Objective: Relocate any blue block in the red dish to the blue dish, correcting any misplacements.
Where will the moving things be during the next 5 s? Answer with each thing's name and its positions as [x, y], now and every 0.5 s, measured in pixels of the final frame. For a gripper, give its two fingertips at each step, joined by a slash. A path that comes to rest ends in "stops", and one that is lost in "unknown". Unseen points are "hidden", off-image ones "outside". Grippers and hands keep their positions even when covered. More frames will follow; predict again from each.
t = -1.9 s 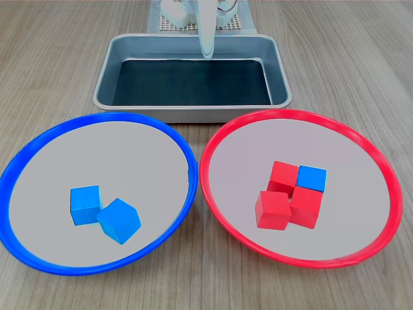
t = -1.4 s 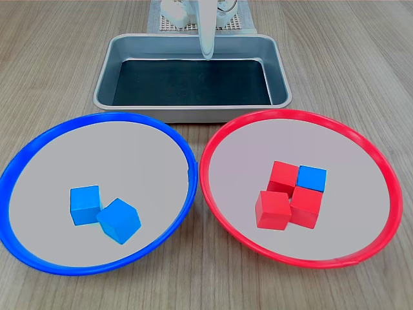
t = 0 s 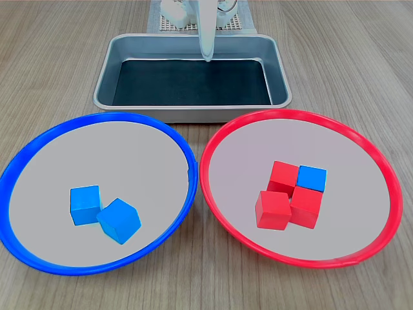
red block: [283, 179] [283, 179] [283, 179] [283, 179] [283, 179] [283, 179] [283, 179] [278, 182] [274, 186] [269, 187] [269, 187]
white robot gripper: [208, 61]/[207, 56] [208, 16]/[210, 8] [237, 66]/[255, 63] [267, 116]/[301, 118] [313, 147]/[366, 149] [303, 143]/[352, 152] [281, 157]/[330, 176] [283, 164]/[327, 180] [285, 171]/[325, 184] [285, 177]/[323, 188] [286, 180]/[331, 195]

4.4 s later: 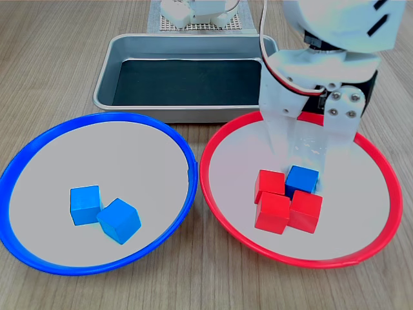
blue block: [301, 183] [307, 185] [299, 183] [328, 127] [305, 101] [204, 118] [103, 136] [106, 162] [114, 188] stops
white robot gripper: [285, 176]/[321, 186] [287, 181]/[334, 198] [283, 176]/[319, 187] [308, 127]/[353, 137] [287, 104]/[327, 114] [196, 119]/[213, 133] [105, 134]/[99, 152] [106, 160]/[102, 180] [123, 163]/[126, 185] [152, 59]/[148, 70] [169, 56]/[167, 60]

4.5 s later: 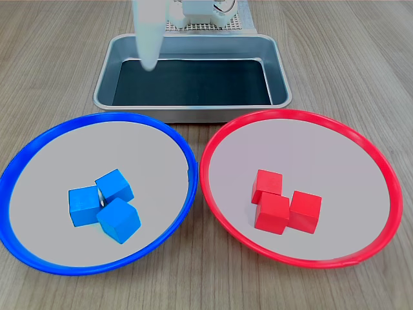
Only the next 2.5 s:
white robot gripper: [152, 59]/[148, 70] [169, 56]/[167, 60] [187, 52]/[185, 49] [198, 54]/[197, 48] [200, 59]/[198, 54] [200, 59]/[199, 54]

